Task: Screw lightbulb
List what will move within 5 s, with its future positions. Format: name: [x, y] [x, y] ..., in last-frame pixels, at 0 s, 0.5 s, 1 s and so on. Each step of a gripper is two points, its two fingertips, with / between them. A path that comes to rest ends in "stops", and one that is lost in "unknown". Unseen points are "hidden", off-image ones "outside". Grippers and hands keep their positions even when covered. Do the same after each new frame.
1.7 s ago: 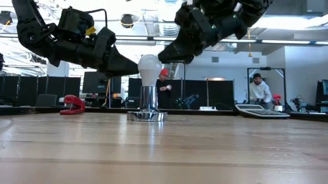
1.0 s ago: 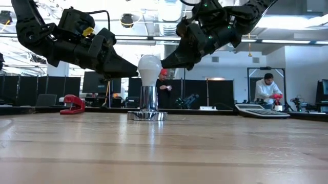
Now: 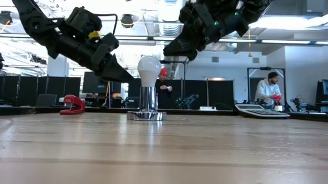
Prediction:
white lightbulb: [149, 70] [149, 70] [147, 68] [145, 70] stops
left gripper: [134, 79]/[132, 81] [138, 69]/[137, 72] [137, 64]/[138, 70] [136, 68]/[137, 75] [127, 82]/[126, 85] [127, 78]/[128, 82] [126, 95]/[126, 98] [126, 104]/[125, 106] [125, 106]/[125, 108] [126, 102]/[125, 103] [127, 96]/[126, 97]
right gripper: [163, 50]/[165, 54] [161, 58]/[162, 63] [158, 66]/[160, 70] [158, 72]/[160, 75] [165, 84]/[167, 87] [158, 75]/[160, 78] [154, 94]/[156, 97] [151, 103]/[153, 105] [148, 102]/[151, 105] [149, 92]/[151, 96] [156, 91]/[159, 94]

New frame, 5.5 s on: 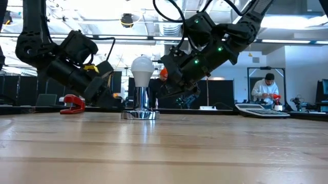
white lightbulb: [142, 70] [143, 71] [144, 64] [145, 55] [151, 48] [159, 50] stops
chrome lamp socket base: [141, 106] [142, 106] [141, 107] [141, 107] [147, 108] [155, 107] stops
left gripper: [124, 107]/[122, 109] [125, 108]/[122, 109] [129, 106]/[127, 107] [132, 101]/[131, 103] [133, 89]/[130, 92] [132, 65]/[126, 67] [135, 35]/[133, 46] [144, 34]/[146, 50] [146, 42]/[147, 56] [145, 47]/[148, 59] [145, 50]/[148, 60]
right gripper: [156, 94]/[158, 97] [156, 107]/[158, 109] [153, 108]/[156, 111] [153, 109]/[157, 112] [166, 97]/[170, 100] [189, 54]/[190, 60] [191, 22]/[188, 37] [180, 23]/[175, 38] [171, 30]/[172, 43] [167, 36]/[173, 48] [166, 34]/[173, 47]

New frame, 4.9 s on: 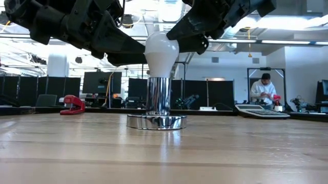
white lightbulb: [161, 53] [153, 50] [145, 49] [145, 49] [142, 49] [138, 50] [136, 50] [135, 48] [135, 49] stops
chrome lamp socket base: [157, 107] [149, 107] [142, 107] [142, 107] [140, 107] [137, 107] [136, 107] [137, 107] [136, 107] [135, 107] [133, 107]
left gripper: [146, 50]/[149, 60] [140, 50]/[142, 62] [133, 50]/[136, 61] [122, 45]/[129, 51] [121, 41]/[129, 51] [122, 38]/[129, 53] [121, 37]/[127, 54] [119, 35]/[125, 54] [120, 35]/[123, 53] [122, 35]/[122, 52] [120, 35]/[120, 52]
right gripper: [167, 36]/[174, 49] [164, 29]/[170, 43] [162, 22]/[170, 37] [168, 15]/[182, 33] [146, 25]/[165, 36] [134, 35]/[153, 42] [132, 36]/[152, 41] [135, 32]/[150, 39] [138, 33]/[150, 41] [141, 34]/[149, 43] [143, 36]/[148, 45]

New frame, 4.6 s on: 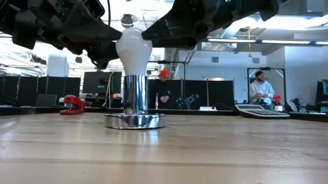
white lightbulb: [134, 50] [133, 50] [128, 51] [122, 53] [122, 53] [122, 53] [124, 53] [125, 54] [122, 57] [118, 63] [116, 67]
chrome lamp socket base: [135, 107] [133, 107] [128, 106] [120, 106] [120, 106] [120, 106] [121, 106] [121, 106] [119, 106] [115, 106] [114, 106]
left gripper: [122, 35]/[122, 52] [119, 35]/[120, 52] [116, 30]/[113, 45] [111, 21]/[99, 28] [102, 21]/[93, 25] [99, 37]/[108, 43] [104, 42]/[110, 49] [109, 47]/[112, 55] [106, 47]/[111, 56] [97, 43]/[107, 53] [89, 36]/[101, 46]
right gripper: [142, 35]/[149, 43] [143, 36]/[148, 45] [146, 49]/[149, 55] [146, 54]/[150, 58] [153, 29]/[158, 37] [148, 25]/[159, 36] [140, 32]/[151, 41] [132, 39]/[143, 46] [130, 45]/[141, 51] [131, 52]/[142, 57] [131, 48]/[142, 54]

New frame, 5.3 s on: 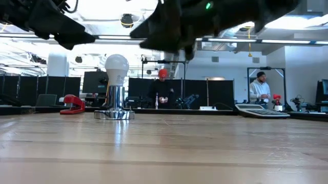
white lightbulb: [117, 69] [117, 69] [119, 69] [123, 68] [127, 69] [129, 70] [132, 69] [135, 68] [133, 68] [132, 71] [132, 71]
chrome lamp socket base: [115, 106] [115, 106] [116, 106] [119, 105] [125, 106] [128, 105] [131, 106] [134, 105] [132, 105] stops
left gripper: [85, 29]/[95, 39] [95, 56]/[92, 56] [105, 58]/[103, 59] [114, 65]/[113, 66] [118, 68]/[116, 68] [121, 66]/[120, 68] [123, 67]/[124, 71] [116, 39]/[127, 51] [115, 34]/[122, 44] [112, 45]/[113, 48] [108, 57]/[106, 58]
right gripper: [130, 35]/[139, 45] [129, 47]/[137, 55] [138, 56]/[143, 61] [137, 55]/[142, 62] [128, 54]/[137, 62] [128, 60]/[139, 67] [133, 61]/[141, 69] [142, 64]/[144, 73] [142, 67]/[141, 77] [141, 78]/[143, 86] [142, 79]/[147, 85]

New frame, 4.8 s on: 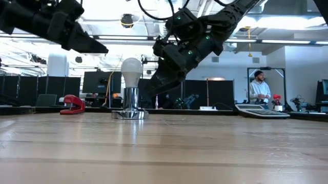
left gripper: [108, 51]/[107, 52] [107, 67]/[106, 68] [114, 68]/[113, 69] [124, 72]/[122, 74] [126, 72]/[124, 76] [127, 77]/[125, 80] [127, 78]/[125, 81] [128, 78]/[125, 81] [128, 79]/[126, 82] [128, 81]/[126, 84] [125, 80]/[123, 84]
right gripper: [143, 89]/[147, 94] [140, 64]/[147, 72] [142, 61]/[146, 64] [143, 60]/[145, 62] [140, 62]/[143, 64] [142, 64]/[143, 67] [143, 68]/[146, 70] [141, 65]/[144, 67] [138, 60]/[141, 62] [139, 60]/[142, 62] [140, 63]/[142, 64]

